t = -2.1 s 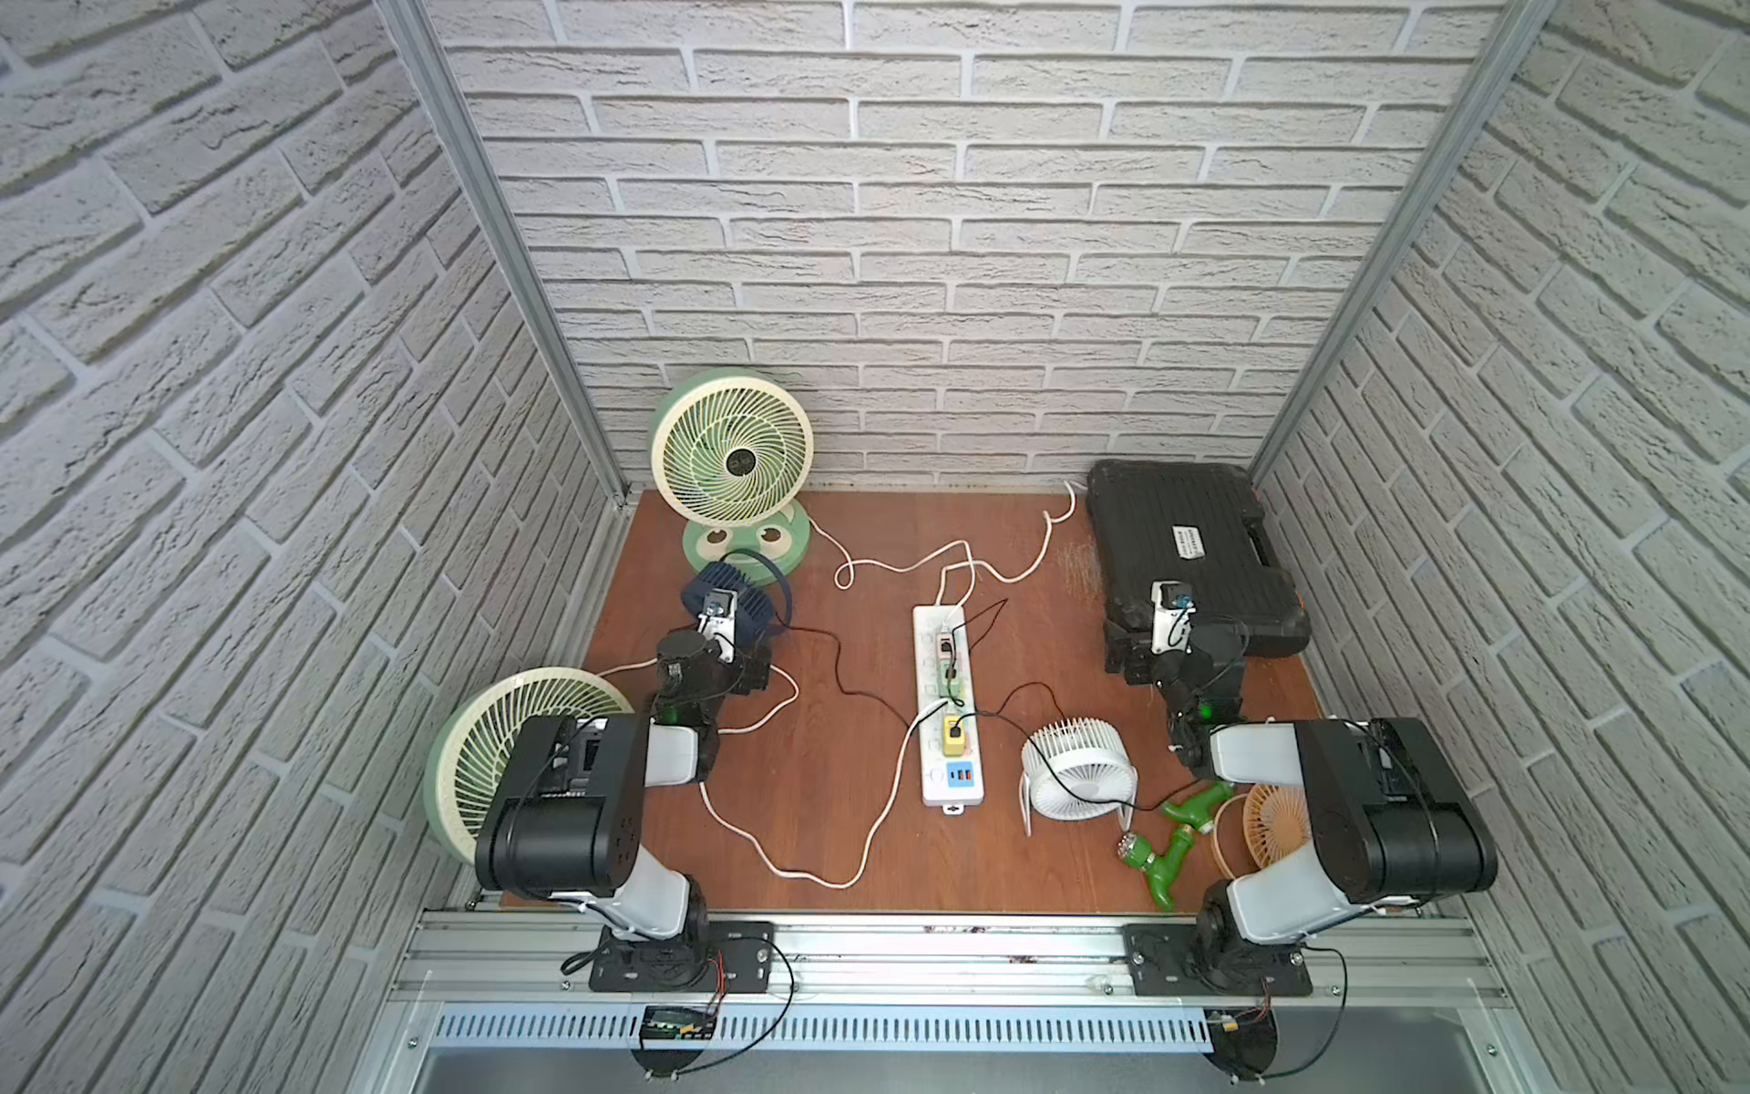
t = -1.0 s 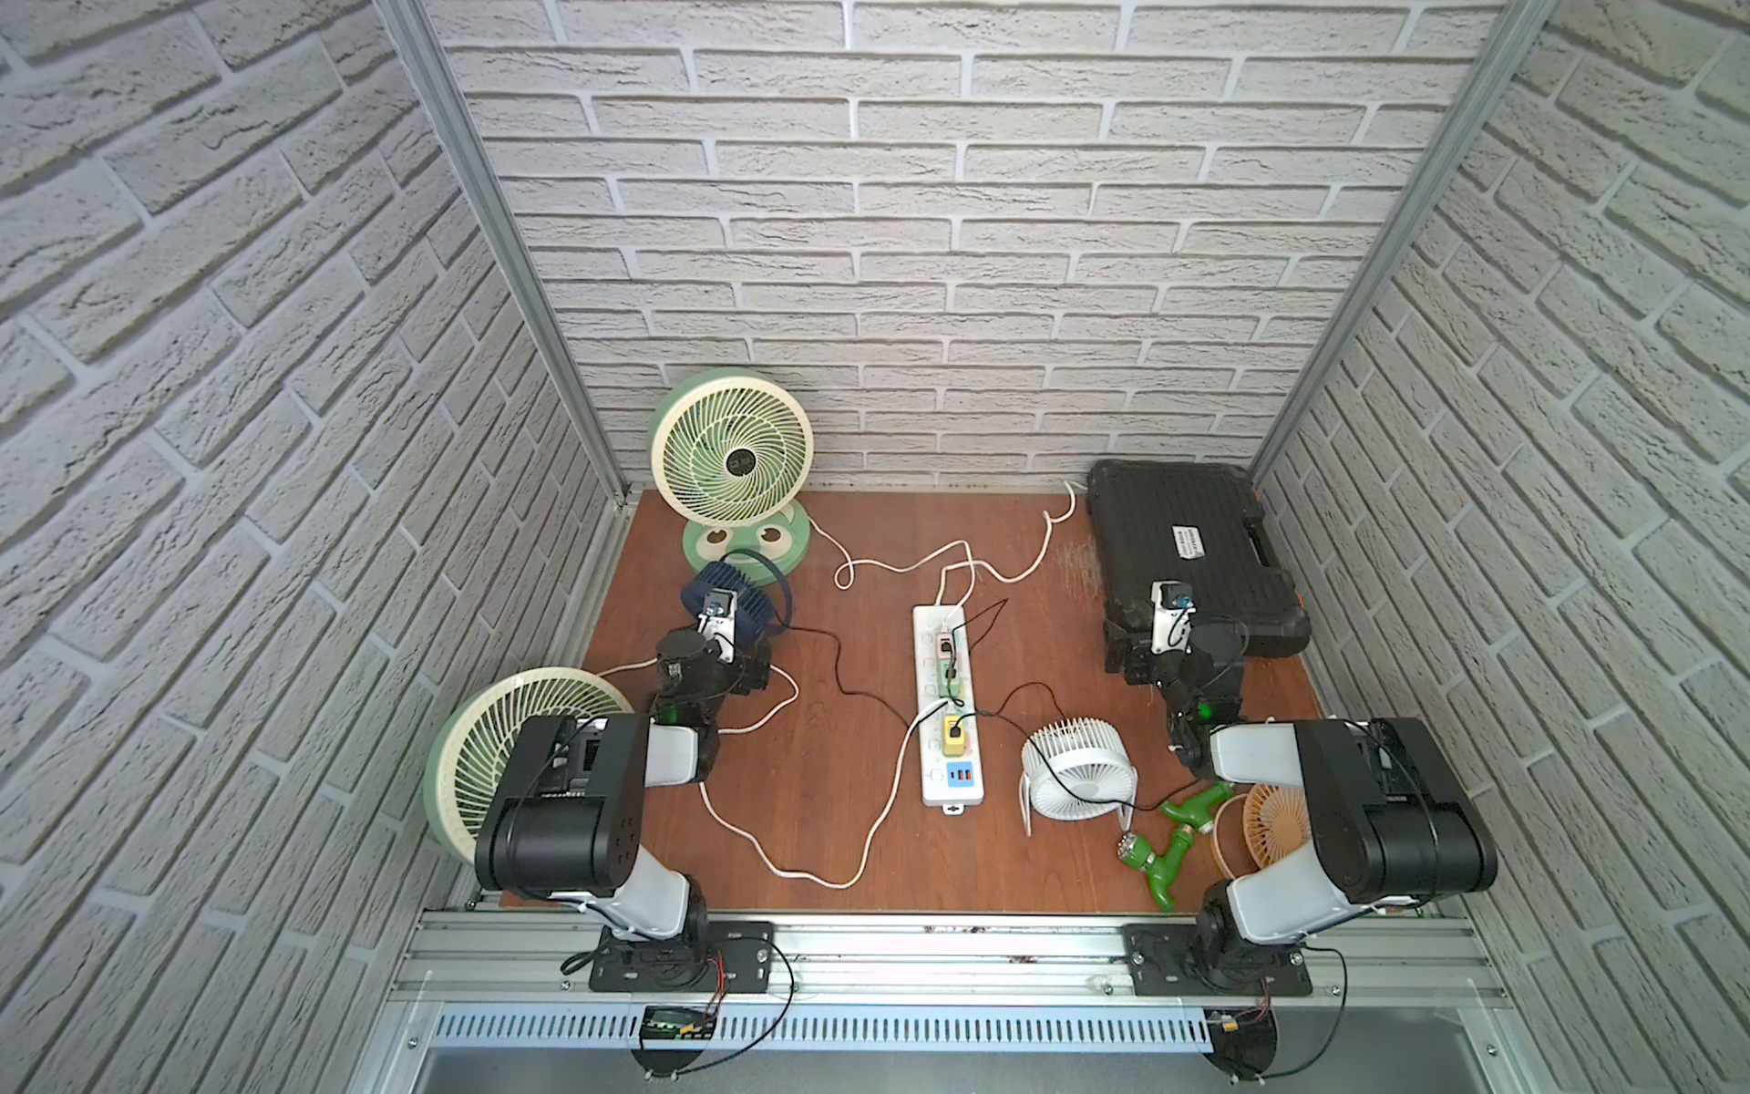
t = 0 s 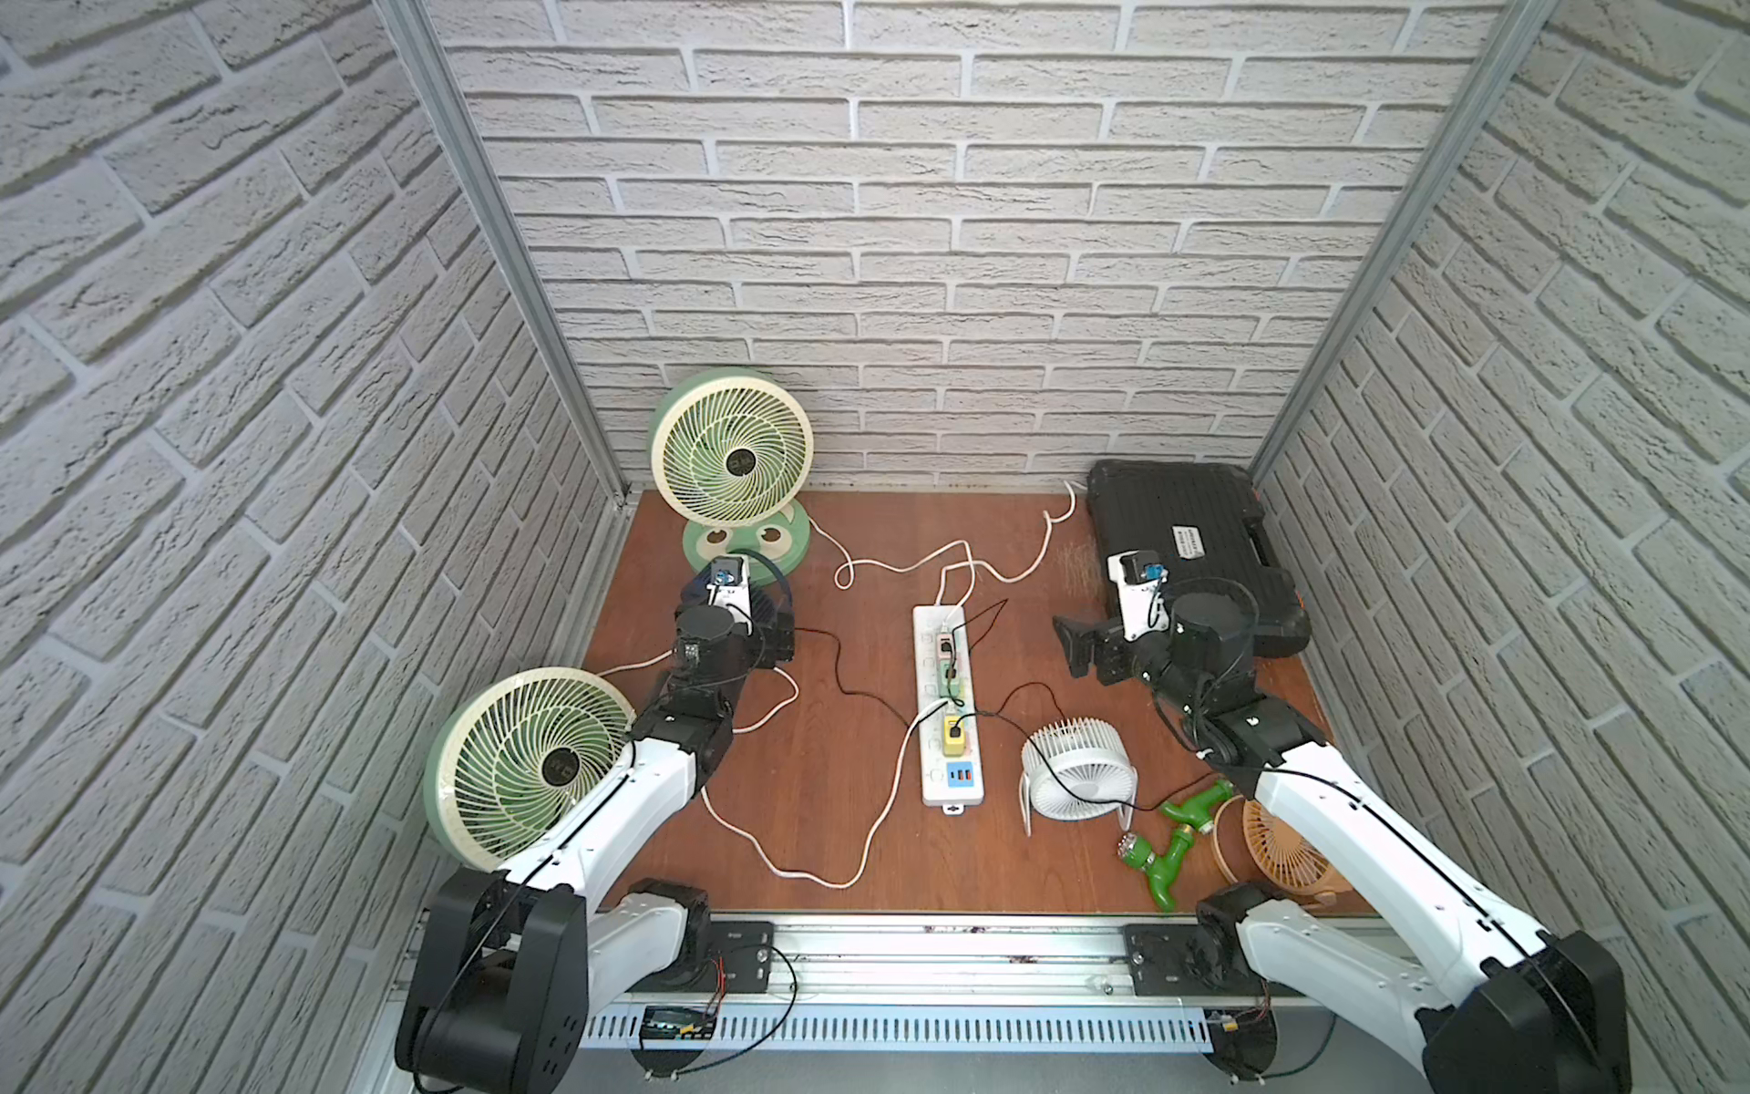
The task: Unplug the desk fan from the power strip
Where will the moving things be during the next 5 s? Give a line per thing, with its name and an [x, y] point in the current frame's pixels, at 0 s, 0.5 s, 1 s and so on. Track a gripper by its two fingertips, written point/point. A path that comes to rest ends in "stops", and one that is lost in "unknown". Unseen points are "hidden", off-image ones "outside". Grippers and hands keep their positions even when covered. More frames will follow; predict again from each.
robot's left gripper: [716, 600]/[782, 596] [776, 629]/[835, 622] [836, 648]/[860, 645] [899, 681]/[900, 681] [928, 692]/[929, 692] stops
robot's right gripper: [1052, 613]/[1114, 595] [968, 694]/[1028, 668] [916, 749]/[981, 720] [928, 746]/[981, 733] [934, 747]/[980, 740] [932, 732]/[970, 729] [941, 728]/[963, 726] [938, 726]/[958, 724] [946, 729]/[965, 727] stops

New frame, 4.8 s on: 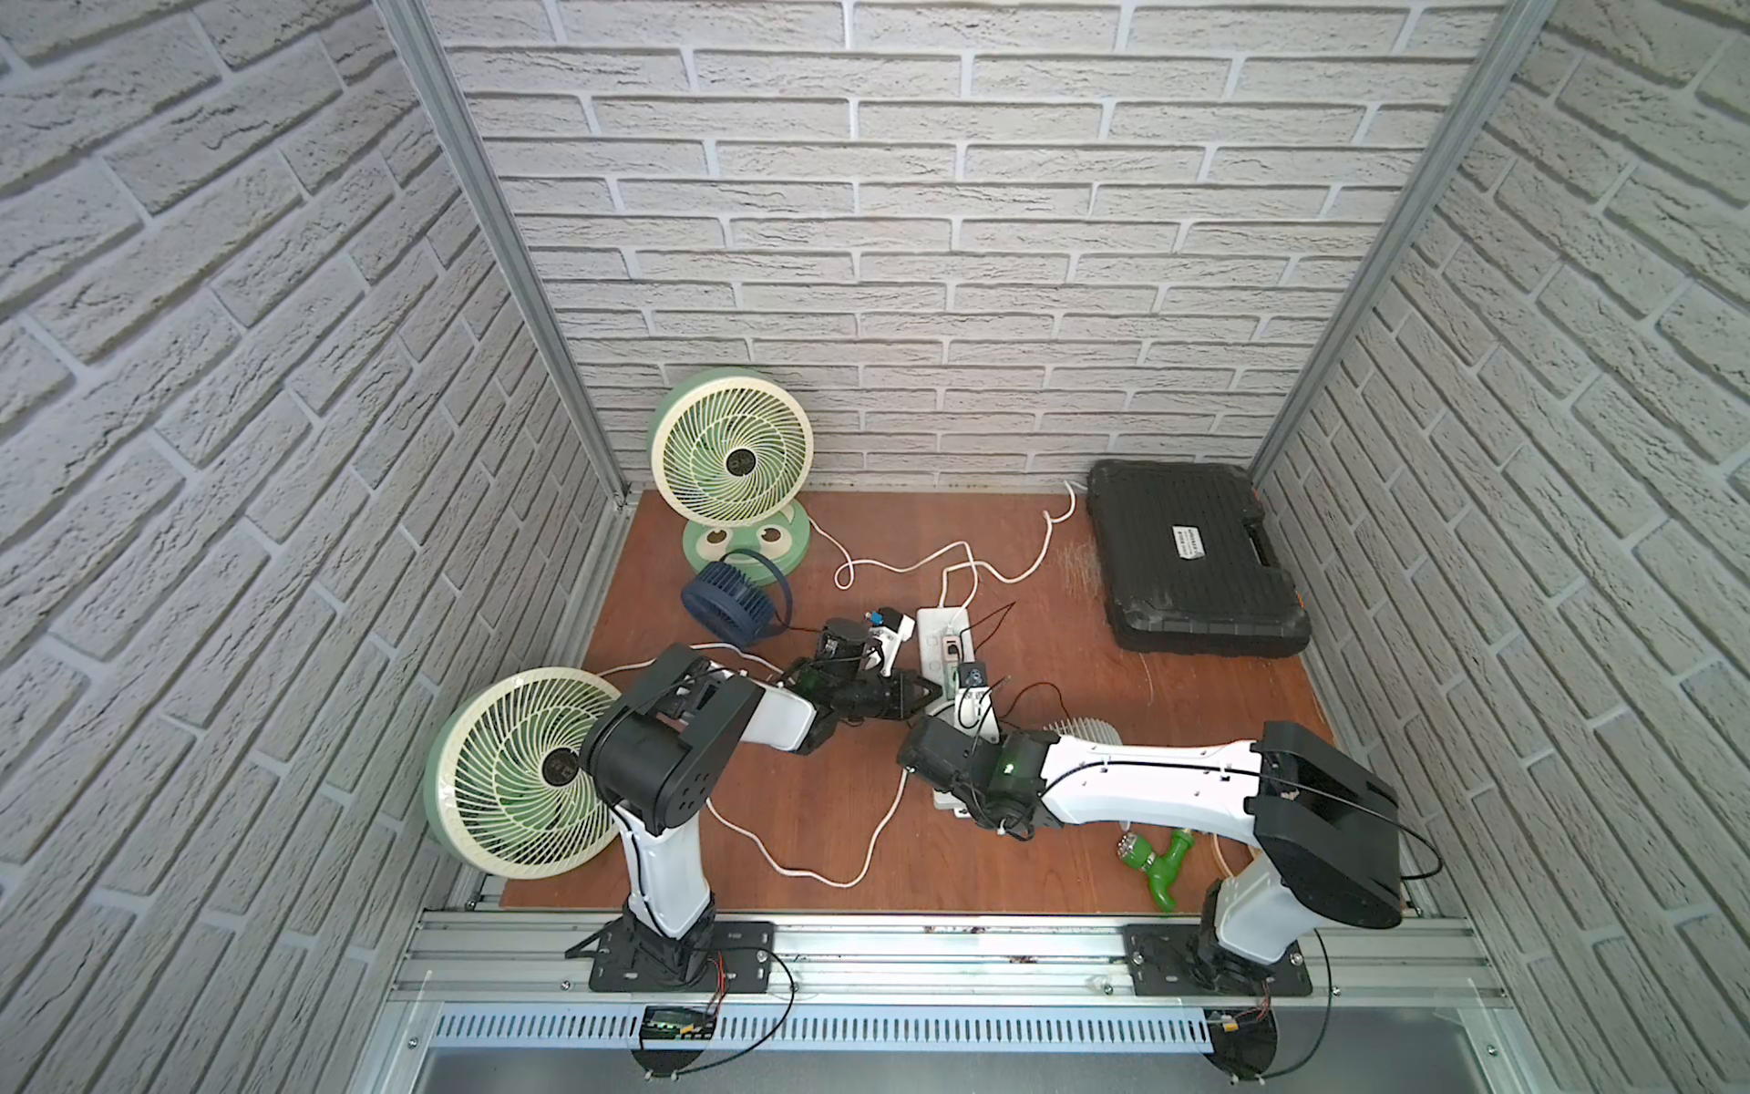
robot's right gripper: [951, 729]/[971, 729] [954, 727]/[974, 727] [956, 727]/[976, 727] [968, 711]/[989, 711] [1012, 678]/[1034, 676] [1117, 658]/[1138, 661] [1162, 704]/[1181, 712] [1170, 715]/[1189, 725] [1170, 696]/[1202, 711] [1093, 691]/[1123, 696] [989, 709]/[1016, 701]

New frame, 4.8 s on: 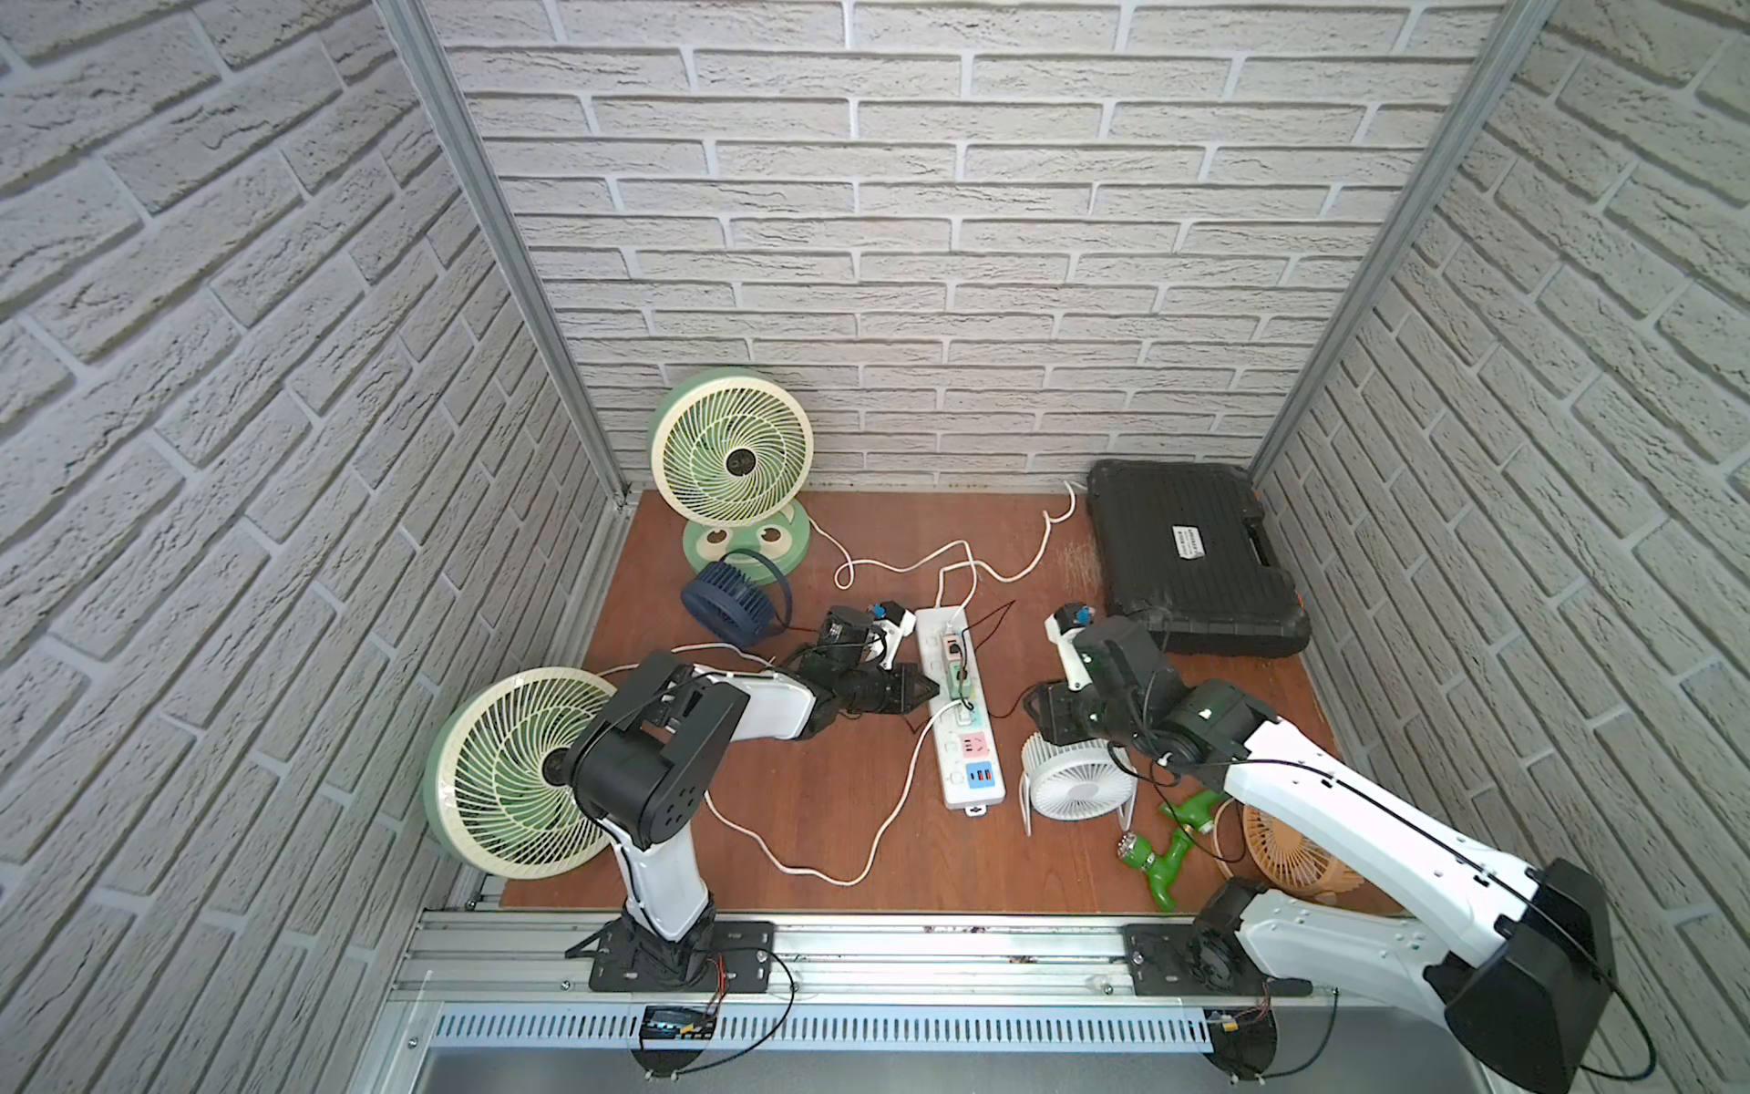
robot's right gripper: [1024, 696]/[1053, 692] [962, 721]/[986, 713] [952, 715]/[972, 712] stops

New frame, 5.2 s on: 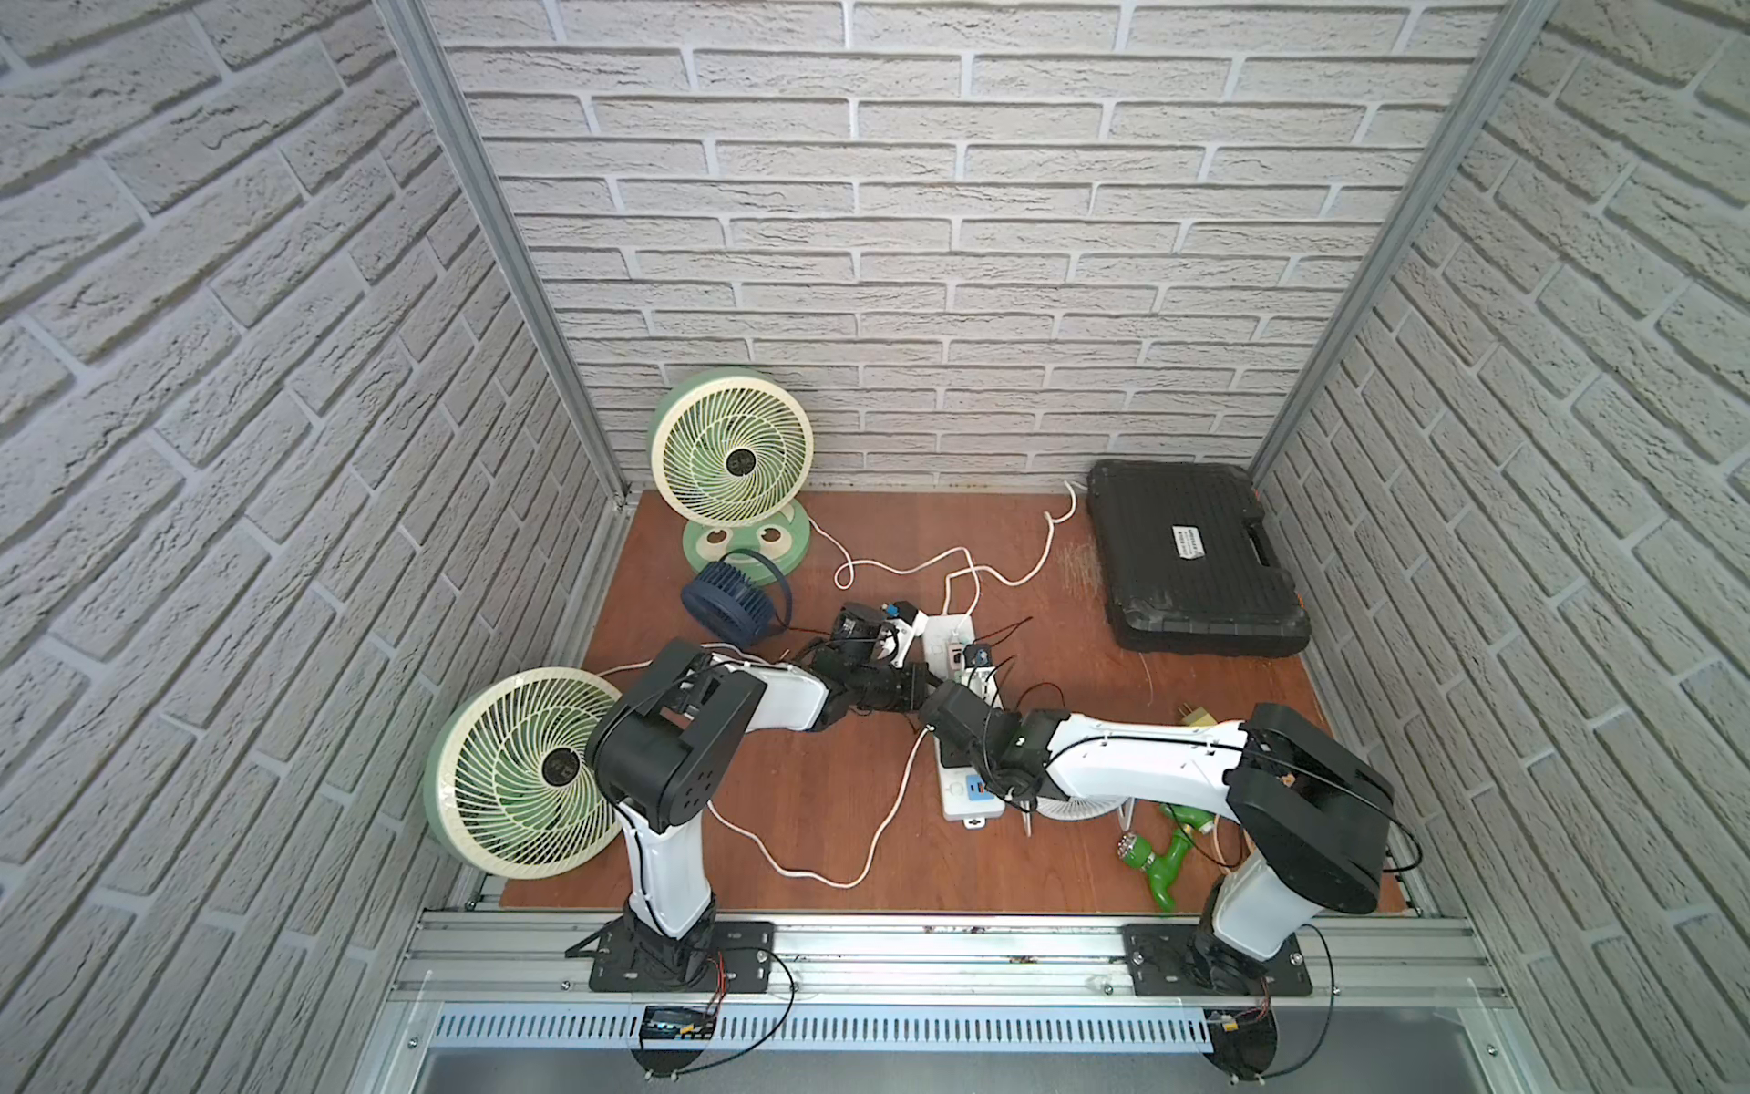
robot's left gripper: [946, 691]/[947, 690] [946, 691]/[947, 691] [946, 691]/[948, 691] [946, 691]/[948, 691] [946, 691]/[947, 691] [938, 688]/[939, 688] [896, 645]/[897, 645] [838, 621]/[839, 621] [793, 618]/[794, 617] [774, 632]/[775, 632] [781, 635]/[782, 635]
robot's right gripper: [956, 715]/[966, 715] [958, 715]/[969, 715] [964, 714]/[974, 714] [963, 714]/[973, 713] [972, 708]/[982, 708] [981, 702]/[991, 701] [955, 698]/[965, 695] [860, 711]/[869, 705] [797, 687]/[806, 683] [766, 697]/[775, 693] [765, 710]/[790, 700]

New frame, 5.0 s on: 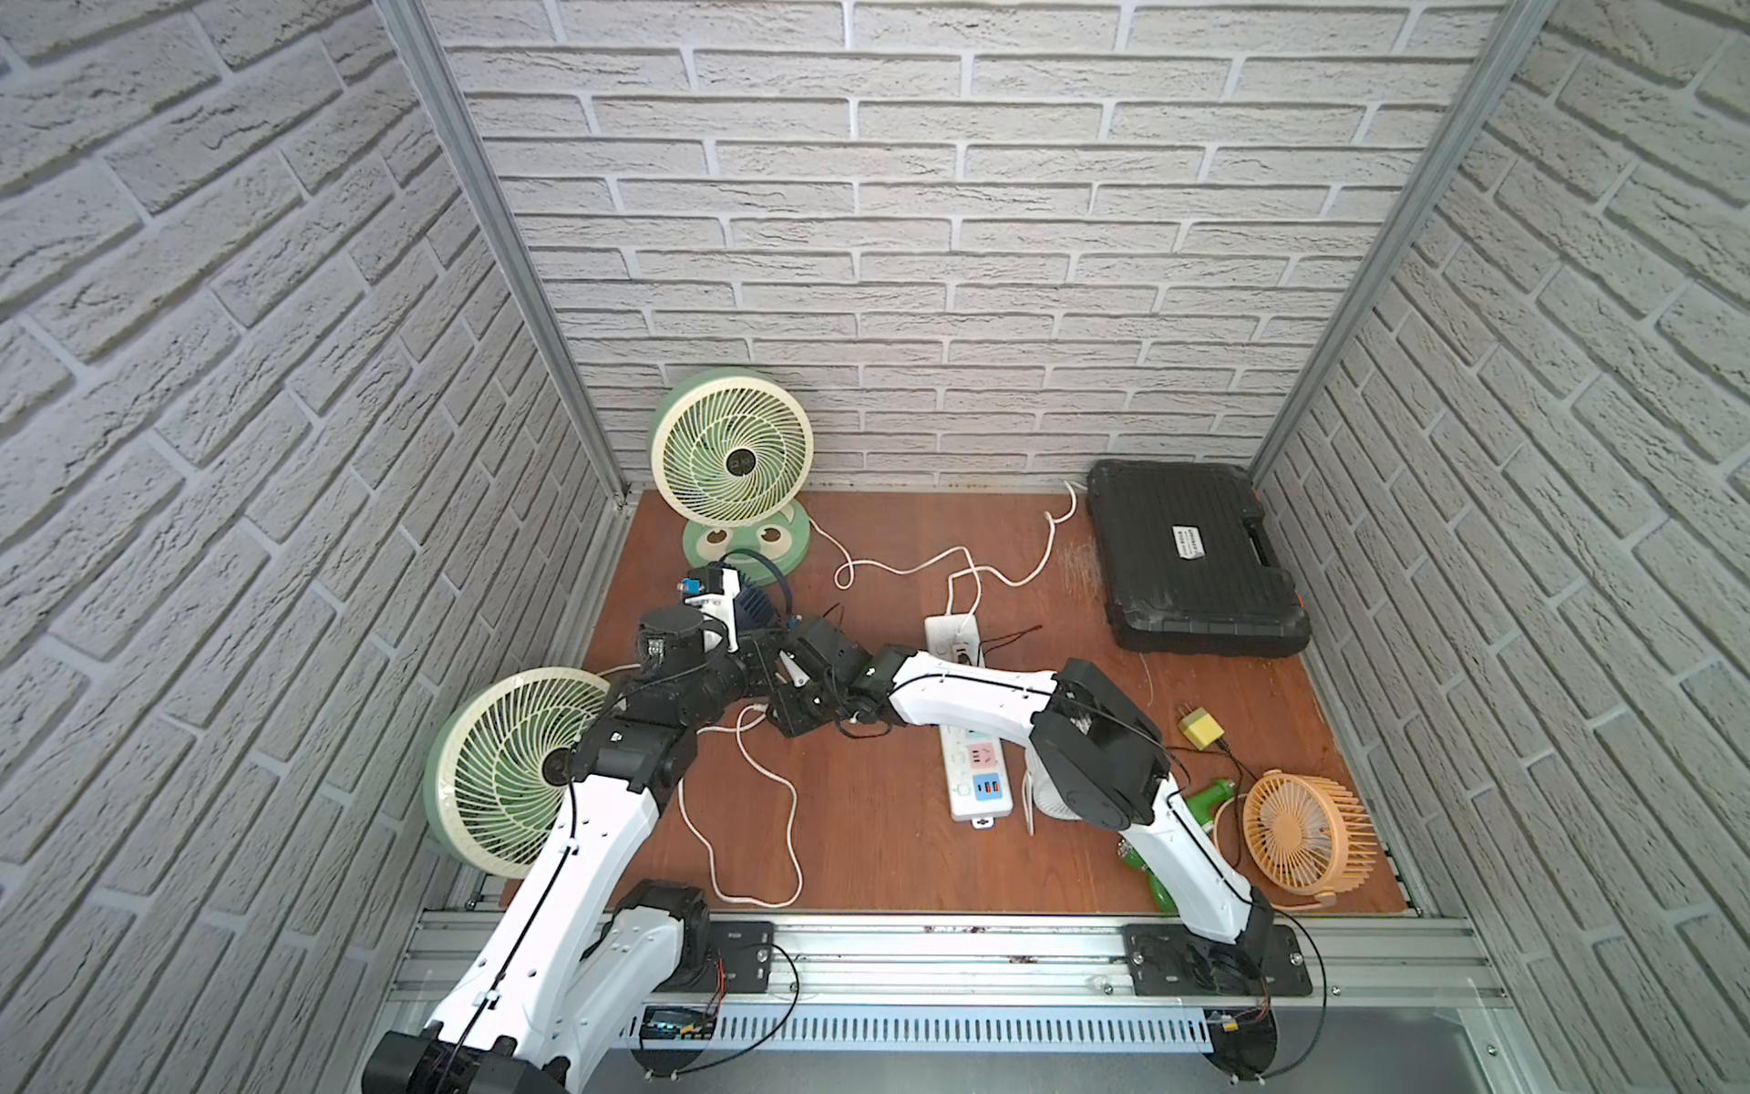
robot's left gripper: [781, 635]/[782, 635] [797, 628]/[798, 628] [832, 637]/[833, 637] [858, 647]/[859, 646] [864, 650]/[865, 650] [880, 659]/[881, 659] [902, 668]/[903, 668] [935, 673]/[936, 673] stops
robot's right gripper: [765, 710]/[790, 700] [832, 664]/[861, 655] [950, 657]/[974, 653] [995, 671]/[1013, 669] [964, 693]/[991, 687] [950, 695]/[983, 688] [951, 688]/[970, 685] stops

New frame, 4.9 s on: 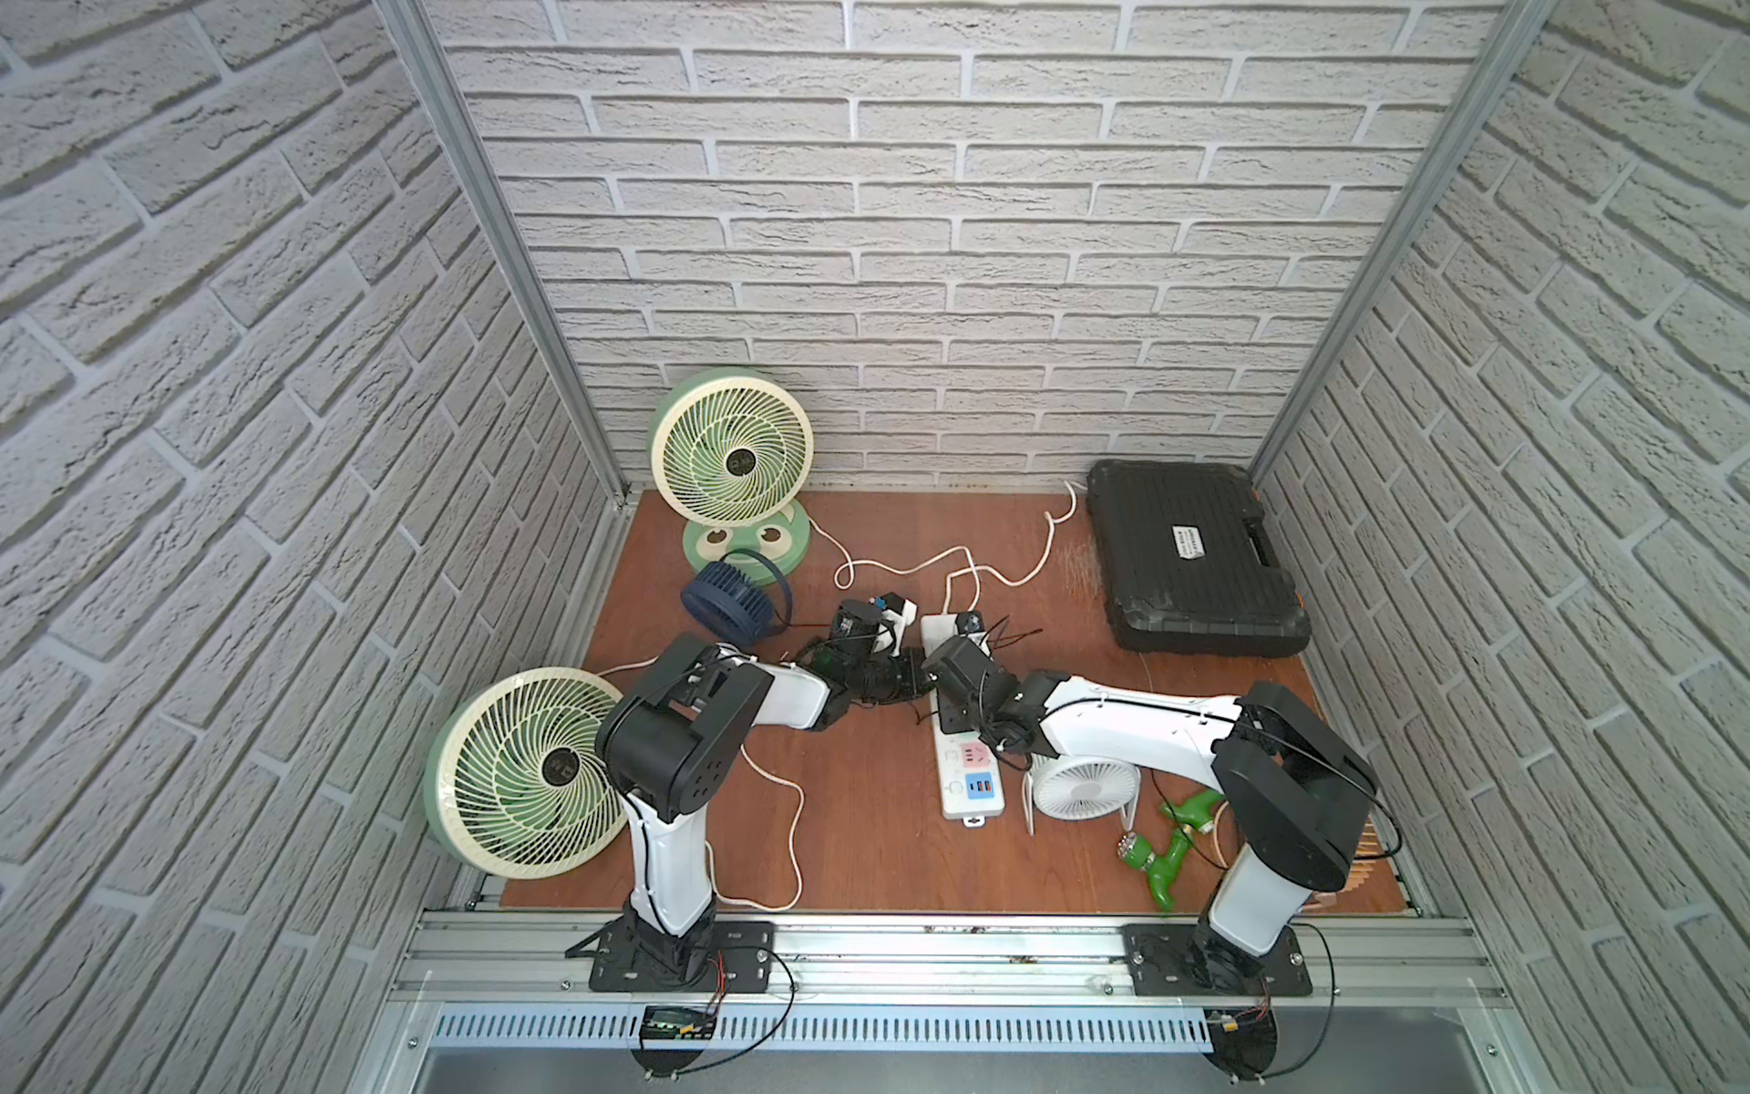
robot's left gripper: [947, 677]/[948, 676] [946, 677]/[947, 677] [945, 677]/[946, 677] [945, 677]/[946, 677] [944, 676]/[945, 676] [941, 676]/[942, 676] [929, 664]/[930, 664] stops
robot's right gripper: [948, 688]/[966, 686] [947, 690]/[966, 688] [946, 685]/[966, 683] [949, 684]/[969, 682] [950, 678]/[969, 676] [953, 673]/[973, 671] [997, 646]/[1017, 646] [1067, 635]/[1087, 638] [1060, 670]/[1078, 675] [1056, 673]/[1082, 679] [1023, 648]/[1054, 649]

